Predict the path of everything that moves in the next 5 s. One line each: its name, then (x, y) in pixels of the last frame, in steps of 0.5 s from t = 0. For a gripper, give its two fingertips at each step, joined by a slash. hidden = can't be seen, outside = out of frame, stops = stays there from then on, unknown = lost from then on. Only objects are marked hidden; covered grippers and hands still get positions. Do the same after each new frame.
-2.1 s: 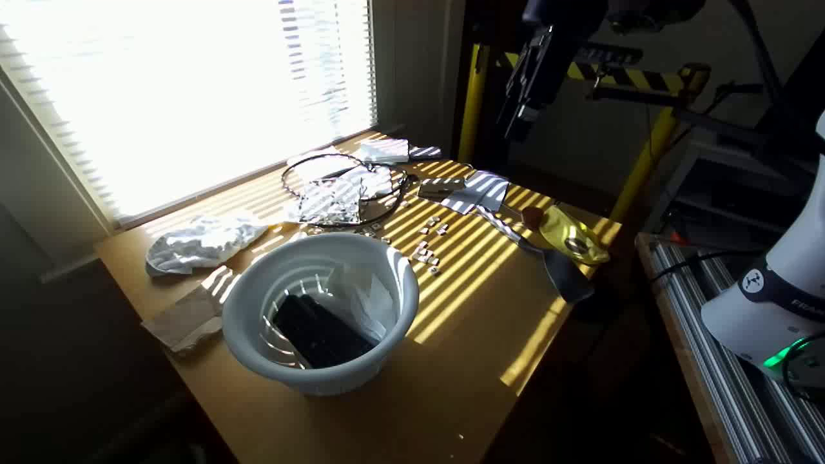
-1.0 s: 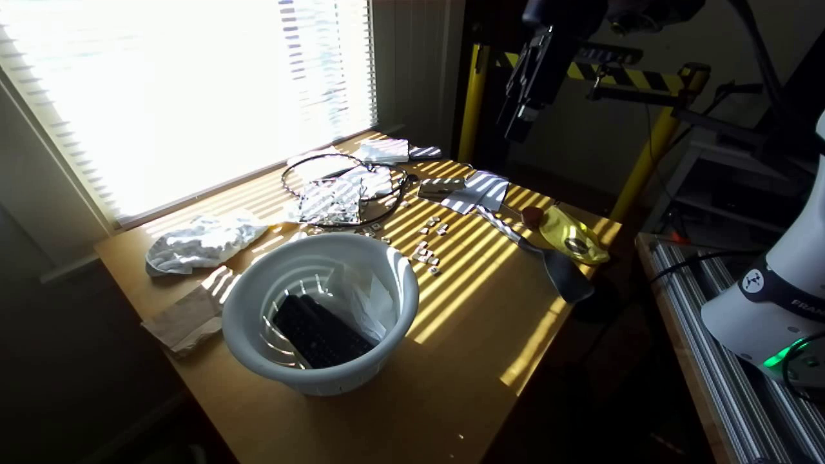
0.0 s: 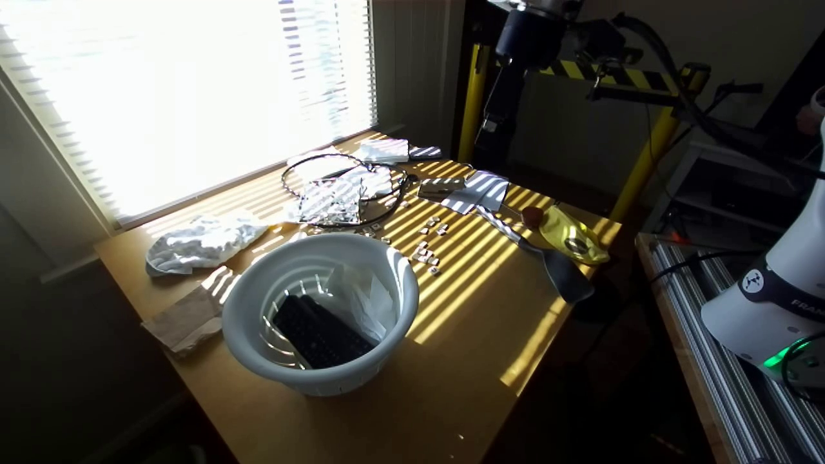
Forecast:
yellow banana-shaped pouch: (571, 236) (571, 236) (571, 236) (571, 236) (571, 236) (571, 236) (571, 236) (570, 236) (568, 237) (563, 235) (524, 209)
gripper: (489, 137)/(481, 146) (475, 146)/(459, 148) (498, 155)/(470, 155) (558, 198)/(523, 195) (583, 186)/(547, 177) (599, 205)/(562, 202) (588, 216)/(554, 217) (569, 229)/(553, 231) (560, 236)/(559, 236) (557, 229)/(555, 229) (516, 197)/(515, 197)

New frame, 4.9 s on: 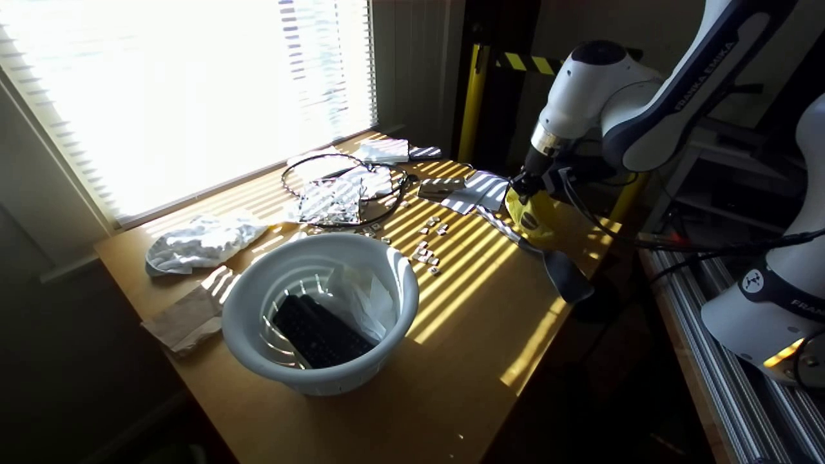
yellow banana-shaped pouch: (530, 213) (489, 186) (505, 182) (515, 171) (499, 176) (473, 192) (444, 177) (441, 160) (425, 160) (406, 163) (399, 184)
gripper: (524, 201)/(523, 202) (479, 179)/(478, 179) (497, 180)/(496, 181) (507, 160)/(506, 161) (507, 160)/(507, 161) (472, 188)/(472, 189) (444, 175)/(444, 176) (445, 158)/(446, 159) (445, 138)/(446, 138) (412, 156)/(413, 157) (399, 186)/(400, 187)

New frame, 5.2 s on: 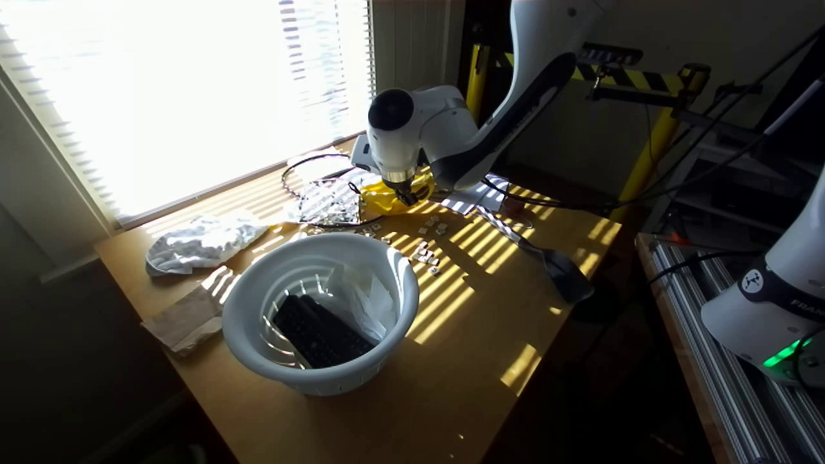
gripper: (399, 193)/(400, 194) (394, 184)/(405, 200) (377, 179)/(396, 207) (396, 181)/(404, 207) (397, 186)/(395, 210) (388, 200)/(380, 221) (387, 208)/(380, 230) (392, 214)/(388, 238) (384, 223)/(385, 247) (377, 229)/(377, 254) (381, 226)/(379, 251)

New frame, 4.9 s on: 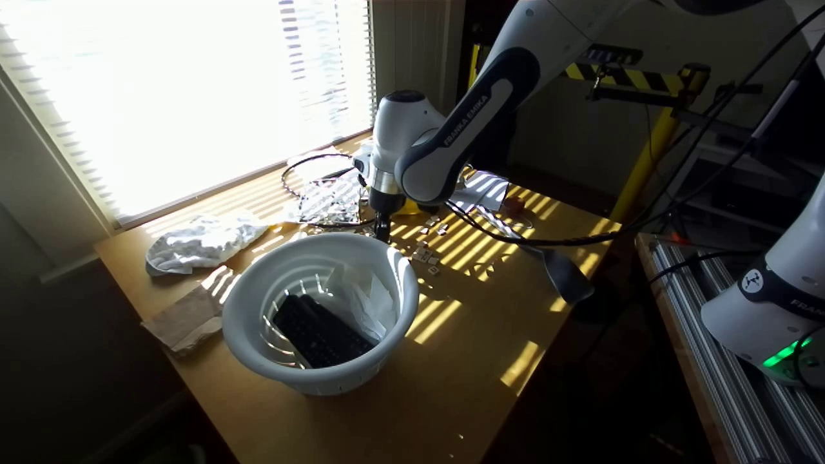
gripper: (380, 229)/(379, 254) (390, 221)/(386, 243) (400, 215)/(393, 236) (395, 216)/(387, 238) (399, 218)/(398, 242) (396, 221)/(394, 244) (390, 222)/(392, 246) (385, 224)/(386, 246) (381, 231)/(380, 254) stops

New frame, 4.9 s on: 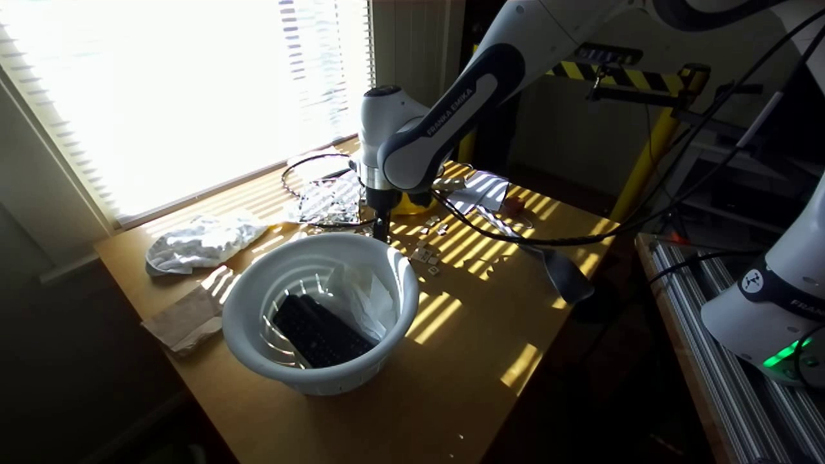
small white letter tile: hidden hidden (388, 231) (398, 209) (415, 180) (420, 173) (418, 172) (414, 170) (410, 169) (406, 174) hidden
gripper: (386, 231)/(383, 252) (387, 234)/(385, 243) (394, 237)/(393, 242) (398, 207)/(395, 212) (422, 178)/(418, 182) (427, 166)/(423, 168) (420, 178)/(415, 180) (414, 168)/(409, 170) (413, 166)/(408, 168) (411, 171)/(406, 172) (405, 177)/(400, 178)

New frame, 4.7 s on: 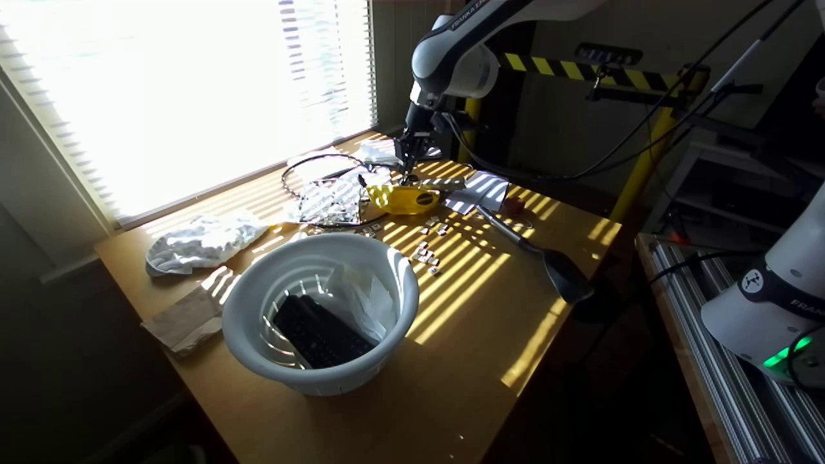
yellow banana-shaped pouch: (401, 197) (401, 197) (400, 200) (402, 208) (418, 214) stops
gripper: (409, 172)/(404, 173) (404, 181)/(399, 181) (403, 190)/(398, 191) (408, 200)/(403, 201) (428, 198)/(413, 203) (412, 178)/(391, 187) (405, 170)/(391, 186) (403, 168)/(389, 185) (385, 181)/(381, 205) (356, 191)/(364, 218) (329, 193)/(344, 222)

